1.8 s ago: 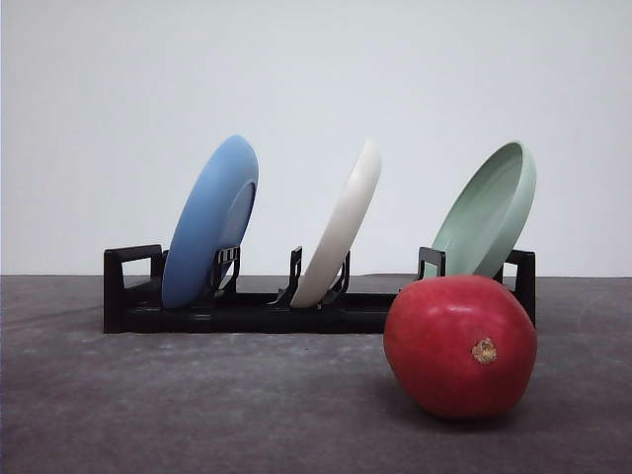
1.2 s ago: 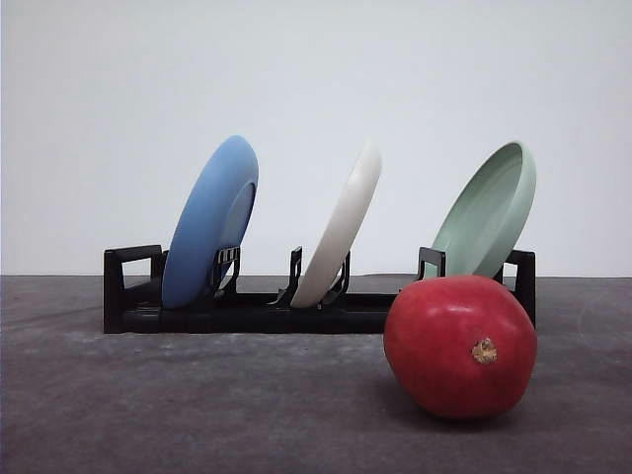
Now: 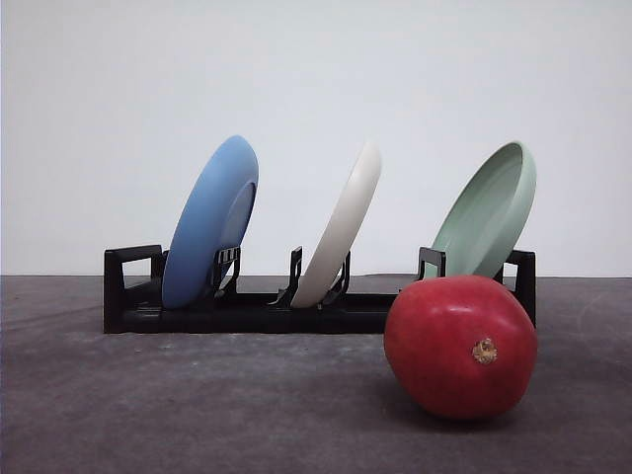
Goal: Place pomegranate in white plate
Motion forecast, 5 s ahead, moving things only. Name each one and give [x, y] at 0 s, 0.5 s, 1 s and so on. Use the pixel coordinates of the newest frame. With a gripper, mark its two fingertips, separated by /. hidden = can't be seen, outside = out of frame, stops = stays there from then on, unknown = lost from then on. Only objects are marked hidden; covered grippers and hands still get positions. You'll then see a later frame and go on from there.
white plate: [338, 224] [338, 224] [338, 224] [339, 216] [343, 196] [346, 176] [351, 89] [188, 56] [160, 280] [170, 393] [180, 400]
black gripper: outside outside outside [337, 129]/[407, 90] [349, 118]/[399, 95] [360, 107]/[392, 100] [370, 8]/[389, 8] outside [202, 242]/[224, 270] [225, 420]/[238, 460] [205, 269]/[308, 338]

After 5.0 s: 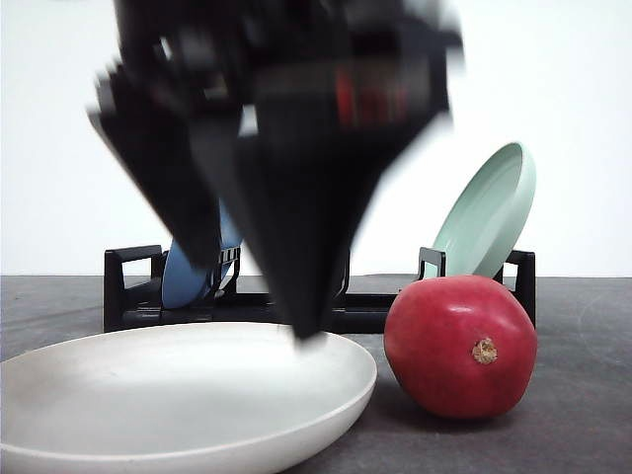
red pomegranate: [460, 347] [460, 347] [460, 348] [466, 349] [500, 349] [352, 208] [232, 232] [197, 320] [189, 333] [183, 329] [182, 327]
black gripper: [205, 269]/[308, 338] [318, 293]/[338, 325] [431, 318]/[368, 313] [527, 341]/[395, 316] [548, 354]/[417, 368] [407, 224]/[271, 216] [291, 244]/[145, 246] [256, 335]/[98, 351] [252, 379]/[98, 380] outside outside

